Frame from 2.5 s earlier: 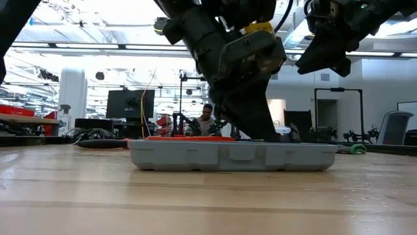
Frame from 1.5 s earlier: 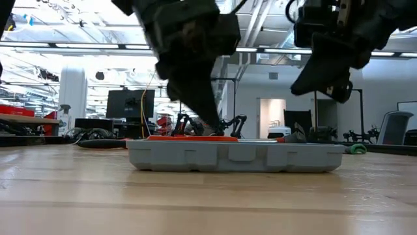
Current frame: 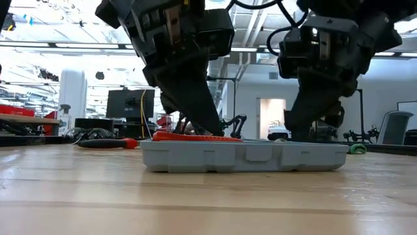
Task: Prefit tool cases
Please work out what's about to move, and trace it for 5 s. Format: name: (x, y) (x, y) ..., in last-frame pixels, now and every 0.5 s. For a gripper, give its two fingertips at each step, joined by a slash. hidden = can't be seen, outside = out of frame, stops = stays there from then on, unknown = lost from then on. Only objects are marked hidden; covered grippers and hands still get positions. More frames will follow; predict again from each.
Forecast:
gray plastic tool case: (244, 156) (238, 155) (237, 155) (241, 156) (232, 155) (228, 154) (219, 155) (195, 156) (176, 157) stops
orange utility knife: (197, 138) (195, 132) (194, 130) hidden hidden hidden hidden hidden hidden hidden hidden
left gripper: (223, 136)/(218, 134) (221, 131)/(217, 129) (233, 121)/(228, 120) (232, 145)/(227, 143) (223, 127)/(219, 125) (193, 90)/(189, 90) (161, 116)/(156, 115) (154, 132)/(144, 130) (151, 139)/(139, 137) (165, 111)/(159, 110) (182, 106)/(178, 105)
right gripper: (287, 129)/(338, 127) (283, 139)/(334, 136) (281, 143)/(332, 140) (278, 140)/(330, 138) (269, 118)/(316, 122) (265, 105)/(312, 114) (263, 127)/(305, 134) (264, 137)/(304, 140) (264, 142)/(306, 142) (267, 126)/(318, 124) (258, 115)/(305, 111)

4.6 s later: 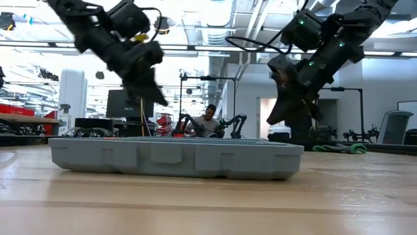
left gripper: (167, 106)/(164, 104) (185, 106)/(182, 106) (179, 112)/(175, 111) (167, 119)/(164, 118) (157, 128)/(154, 127) (158, 129)/(155, 128) (159, 129)/(156, 128) (159, 129)/(156, 128) (159, 129)/(156, 128) (159, 129)/(156, 128) (163, 127)/(160, 126)
right gripper: (268, 123)/(320, 120) (256, 112)/(302, 109) (230, 114)/(276, 111) (228, 139)/(235, 138) (254, 131)/(262, 132) (255, 143)/(276, 142) (256, 143)/(273, 143) (258, 143)/(275, 143) (258, 142)/(274, 143) (256, 133)/(281, 130) (261, 124)/(300, 119)

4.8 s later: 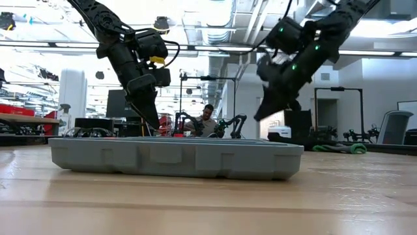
left gripper: (159, 129)/(156, 128) (169, 123)/(166, 122) (185, 128)/(182, 127) (203, 136)/(199, 134) (228, 132)/(223, 131) (230, 138)/(226, 137) (227, 141)/(223, 140) (207, 136)/(203, 135) (185, 134)/(181, 133) (188, 133)/(184, 132) (189, 133)/(185, 132)
right gripper: (255, 119)/(298, 110) (269, 130)/(303, 132) (262, 136)/(300, 138) (248, 141)/(296, 140) (261, 135)/(303, 138) (266, 143)/(309, 143) (251, 142)/(301, 141) (252, 142)/(298, 142) (229, 142)/(281, 141) (213, 141)/(262, 141) (214, 136)/(265, 136)

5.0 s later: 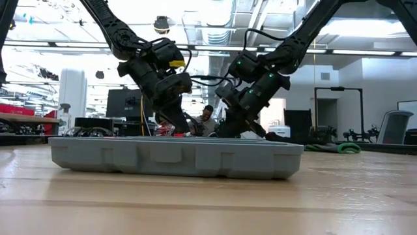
left gripper: (189, 133)/(185, 132) (187, 133)/(183, 132) (185, 134)/(181, 133) (179, 128)/(175, 127) (176, 125)/(172, 124) (177, 127)/(173, 127) (180, 125)/(176, 124) (180, 124)/(176, 123) (187, 117)/(183, 116) (192, 120)/(188, 119) (196, 129)/(192, 128)
right gripper: (214, 136)/(265, 136) (212, 138)/(261, 137) (210, 140)/(257, 138) (205, 139)/(252, 135) (204, 141)/(249, 137) (197, 136)/(242, 126) (203, 141)/(244, 129) (201, 140)/(243, 129) (196, 127)/(239, 120) (202, 123)/(246, 118) (215, 126)/(260, 121)

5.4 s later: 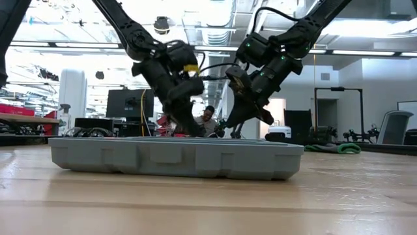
left gripper: (199, 137)/(195, 136) (194, 139)/(189, 138) (190, 142)/(184, 140) (189, 141)/(183, 140) (205, 130)/(201, 129) (213, 127)/(210, 126) (209, 135)/(205, 134) (202, 140)/(198, 139) (185, 143)/(182, 141) (180, 130)/(177, 129) (173, 106)/(170, 105)
right gripper: (225, 127)/(272, 123) (229, 121)/(275, 117) (233, 116)/(279, 111) (239, 110)/(285, 107) (252, 107)/(302, 115) (260, 103)/(312, 118) (258, 99)/(311, 115) (257, 99)/(311, 115) (257, 99)/(312, 114) (257, 99)/(312, 114) (256, 94)/(308, 113)

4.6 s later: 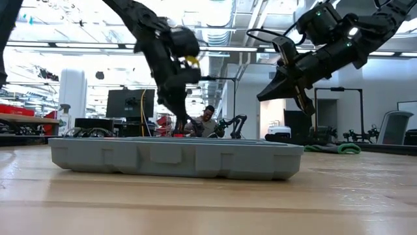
left gripper: (186, 124)/(183, 123) (169, 102)/(166, 101) (151, 140)/(147, 138) (160, 136)/(156, 135) (169, 133)/(165, 131) (158, 130)/(154, 129) (146, 128)/(143, 126) (133, 133)/(129, 132) (119, 140)/(114, 139) (110, 145)/(104, 143) (125, 133)/(120, 132)

